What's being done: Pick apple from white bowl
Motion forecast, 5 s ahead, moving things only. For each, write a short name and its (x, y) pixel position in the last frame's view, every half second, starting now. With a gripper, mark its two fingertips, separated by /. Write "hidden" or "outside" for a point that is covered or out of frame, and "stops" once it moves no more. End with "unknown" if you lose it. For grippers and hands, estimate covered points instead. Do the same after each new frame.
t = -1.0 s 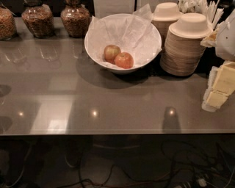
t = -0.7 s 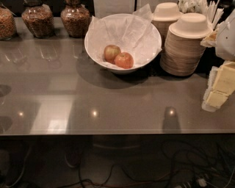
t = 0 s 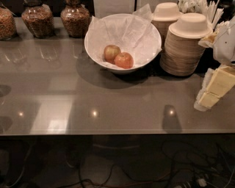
red apple: (124, 61) (124, 61) (124, 61) (124, 61) (124, 61) (124, 61) (124, 61) (124, 61) (123, 61) (127, 59) (131, 59)
white paper liner: (124, 40) (124, 40) (124, 40) (124, 40) (124, 40) (124, 40) (124, 40) (124, 39) (122, 39) (118, 37) (117, 37)
robot gripper with yellow fingers: (201, 109)/(198, 105) (178, 95)/(175, 90) (158, 76)/(155, 72) (141, 65)/(139, 60) (125, 57)/(124, 53) (122, 59)/(121, 54) (119, 61)/(119, 55) (117, 63)/(118, 56) (119, 67)/(120, 58) (122, 66)/(123, 57) (126, 66)/(127, 56)

